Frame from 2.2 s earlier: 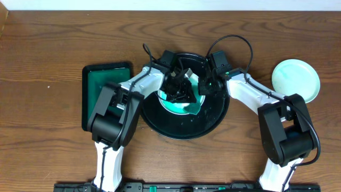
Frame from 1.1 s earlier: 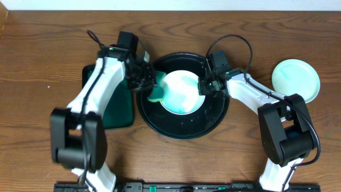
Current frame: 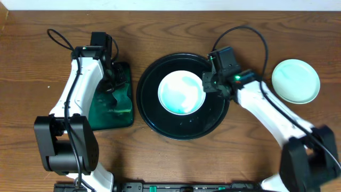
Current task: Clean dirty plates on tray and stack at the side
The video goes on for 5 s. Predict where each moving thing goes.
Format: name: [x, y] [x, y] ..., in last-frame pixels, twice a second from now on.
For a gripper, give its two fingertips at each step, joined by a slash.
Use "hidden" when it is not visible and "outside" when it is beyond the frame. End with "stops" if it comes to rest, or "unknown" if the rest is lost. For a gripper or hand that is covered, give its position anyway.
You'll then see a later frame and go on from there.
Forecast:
white plate: [182, 92] [181, 93] [183, 89] [184, 84] [190, 76] [195, 80] [204, 81] [204, 82] [202, 81] stops
robot's left gripper: [115, 89]/[120, 87] [110, 90]/[119, 87] [108, 91]/[121, 86] [108, 91]/[121, 86] stops
robot's right gripper: [203, 80]/[214, 79] [197, 90]/[204, 90] [201, 87]/[201, 87] [206, 74]/[206, 74] [209, 62]/[209, 62] [197, 65]/[197, 65] [203, 65]/[203, 65] [197, 68]/[197, 68] [197, 70]/[197, 70] [201, 70]/[201, 70] [216, 65]/[216, 65]

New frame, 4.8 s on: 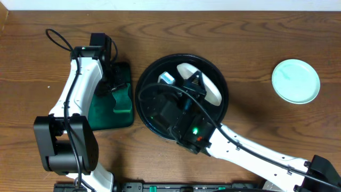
white plate: [199, 84] [202, 83] [207, 80] [216, 77] [209, 80] [199, 83] [213, 84] [239, 93] [241, 92] stops
robot's right gripper: [199, 73]/[199, 73] [201, 72]/[201, 72] [226, 63]/[226, 63] [211, 69]/[211, 69] [216, 72]/[216, 72] [212, 70]/[212, 70] [224, 63]/[224, 63] [221, 64]/[221, 64] [204, 89]/[218, 86] [200, 103]/[222, 101] [207, 95]/[228, 90]

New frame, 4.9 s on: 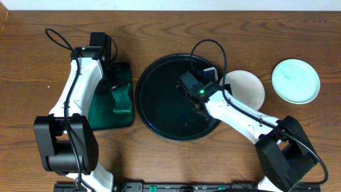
white plate: [241, 92] [241, 92] [241, 92] [241, 92] [241, 92] [244, 91] [249, 88] [251, 86] hidden hidden hidden
robot's right gripper: [208, 95]/[229, 91] [207, 99]/[227, 93] [213, 97]/[232, 90] [220, 96]/[236, 90] [220, 97]/[236, 91] [223, 97]/[234, 93] [235, 89]/[235, 89] [236, 89]/[237, 88] [233, 91]/[234, 90] [239, 80]/[240, 80] [293, 67]/[293, 67]

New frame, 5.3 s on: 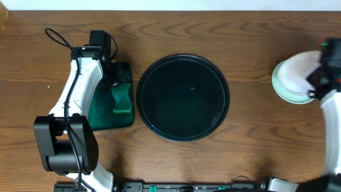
white plate: [302, 73] [306, 84] [291, 76] stops
robot's left gripper: [110, 87]/[123, 81] [110, 87]/[123, 81] [110, 87]/[123, 81] [110, 87]/[123, 81] [106, 81]/[122, 76] [86, 80]/[112, 76] [56, 126]/[87, 119] [52, 146]/[83, 138] [58, 163]/[89, 156] [59, 167]/[90, 159] [59, 167]/[90, 159]
robot's right gripper: [334, 86]/[334, 86] [328, 97]/[328, 97] [307, 89]/[311, 93] [310, 73]/[326, 86] [288, 56]/[321, 66] [275, 64]/[312, 67] [271, 66]/[308, 66] [270, 70]/[307, 70] stops

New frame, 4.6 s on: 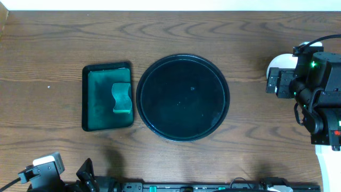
robot's right gripper: [270, 70]/[307, 70] [267, 73]/[302, 72] [257, 78]/[290, 76] [257, 80]/[290, 78] [263, 97]/[298, 93] [256, 108]/[288, 105] [250, 107]/[279, 103] [246, 109]/[274, 107] stops

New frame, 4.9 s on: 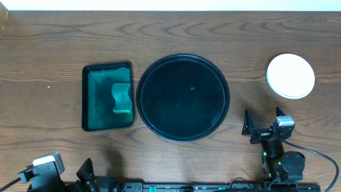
robot's left gripper: [59, 167]/[90, 159] [58, 167]/[89, 159] [62, 122]/[92, 115] [83, 114]/[108, 110] [93, 109]/[115, 106] [92, 108]/[114, 104] [96, 111]/[117, 108] stops

